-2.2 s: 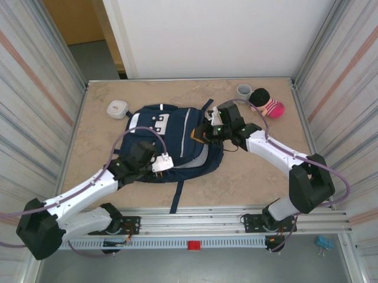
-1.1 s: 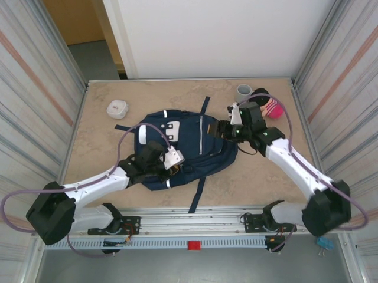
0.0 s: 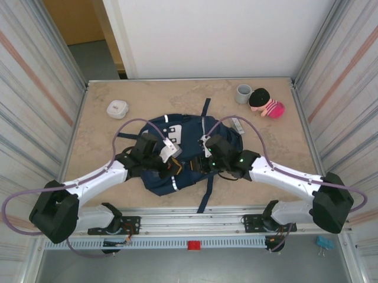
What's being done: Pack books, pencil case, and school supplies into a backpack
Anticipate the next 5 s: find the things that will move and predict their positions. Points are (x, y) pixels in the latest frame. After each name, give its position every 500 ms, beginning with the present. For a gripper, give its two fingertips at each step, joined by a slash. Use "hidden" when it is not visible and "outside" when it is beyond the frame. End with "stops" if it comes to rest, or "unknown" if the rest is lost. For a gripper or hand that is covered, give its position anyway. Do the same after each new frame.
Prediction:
left gripper: (182, 166)/(181, 169) (184, 167)/(182, 170) (184, 166)/(183, 169) (185, 165)/(183, 168) (185, 165)/(184, 168) (186, 164)/(185, 167) (187, 164)/(187, 166) (189, 164)/(187, 167) stops

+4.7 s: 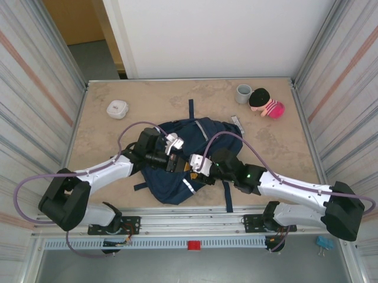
right gripper: (191, 169)/(191, 177) (192, 165)/(193, 173) (191, 163)/(192, 169) (192, 162)/(193, 166) (193, 163)/(194, 166) (193, 163)/(193, 167) stops

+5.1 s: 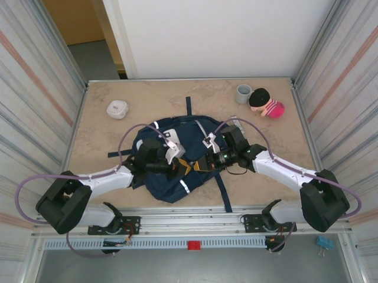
left gripper: (191, 167)/(190, 169) (191, 167)/(190, 170) (192, 166)/(191, 169) (191, 165)/(190, 168) (191, 164)/(190, 168) (191, 164)/(190, 167) (189, 164)/(188, 168) (187, 166)/(186, 169) (185, 167)/(184, 170) (168, 166)/(167, 173) (159, 148)/(160, 154)
right gripper: (194, 166)/(194, 170) (193, 167)/(192, 171) (194, 167)/(193, 170) (191, 165)/(192, 171) (190, 166)/(191, 174) (190, 167)/(191, 177) (195, 167)/(196, 175) (203, 164)/(203, 170) (211, 162)/(210, 165) (202, 171)/(202, 174) (187, 180)/(188, 184)

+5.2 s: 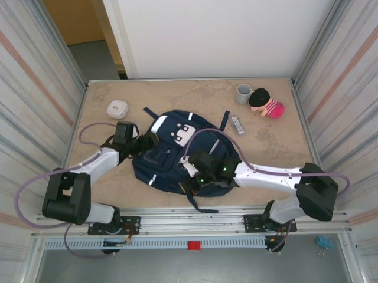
navy blue backpack: (184, 155) (182, 153) (179, 152) (169, 148) (167, 150) (167, 151) (167, 151) (167, 153) (168, 154) (167, 150) (166, 144)
left gripper: (157, 136)/(159, 141) (158, 145)/(161, 151) (158, 163)/(160, 168) (146, 157)/(150, 161) (152, 156)/(162, 162) (184, 168)/(188, 176) (191, 174)/(191, 179) (187, 177)/(186, 180) (185, 178)/(183, 181) (179, 173)/(179, 178) (172, 165)/(174, 175)
right gripper: (179, 183)/(181, 187) (171, 179)/(174, 185) (173, 178)/(176, 185) (188, 176)/(190, 182) (194, 175)/(195, 179) (194, 175)/(196, 179) (195, 173)/(196, 178) (192, 176)/(193, 180) (189, 177)/(190, 181) (191, 178)/(193, 181) (195, 180)/(196, 184)

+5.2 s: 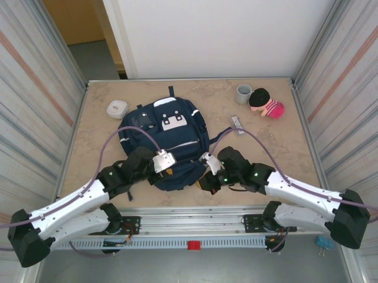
navy blue backpack: (166, 142) (166, 142) (166, 142) (166, 142) (166, 142) (166, 144) (166, 147) (167, 149) (167, 149) (166, 150) (163, 151)
left gripper: (169, 163)/(172, 173) (178, 161)/(183, 181) (180, 168)/(181, 178) (171, 157)/(179, 178) (176, 150)/(183, 173) (175, 148)/(183, 172) (174, 148)/(183, 170) (174, 147)/(183, 169) (180, 154)/(184, 169) (180, 162)/(180, 167) (172, 156)/(176, 170)
right gripper: (196, 181)/(197, 185) (192, 179)/(193, 182) (195, 174)/(196, 178) (199, 170)/(200, 174) (193, 168)/(196, 174) (192, 166)/(194, 171) (192, 164)/(193, 168) (192, 162)/(192, 165) (192, 161)/(192, 164) (198, 156)/(199, 159) (196, 157)/(197, 160)

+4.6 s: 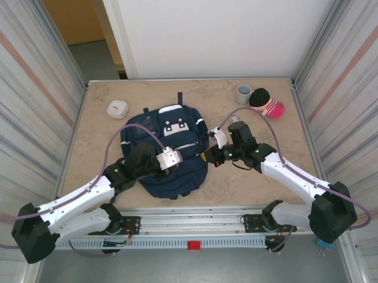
navy blue backpack: (166, 151) (163, 151) (161, 156) (166, 162) (166, 162) (166, 162) (165, 162) (164, 161) (163, 158) stops
left gripper: (179, 163)/(178, 166) (170, 153)/(176, 172) (179, 162)/(180, 169) (175, 170)/(174, 174) (172, 167)/(174, 178) (169, 162)/(175, 182) (167, 158)/(177, 187) (169, 161)/(176, 185) (173, 168)/(173, 173) (169, 166)/(168, 170) (164, 164)/(163, 167)
right gripper: (201, 154)/(201, 157) (195, 158)/(195, 161) (191, 164)/(191, 167) (199, 150)/(199, 153) (204, 146)/(202, 151) (210, 145)/(204, 151) (214, 144)/(205, 152) (211, 145)/(203, 153) (207, 146)/(200, 154) (198, 145)/(192, 153) (189, 145)/(184, 152)

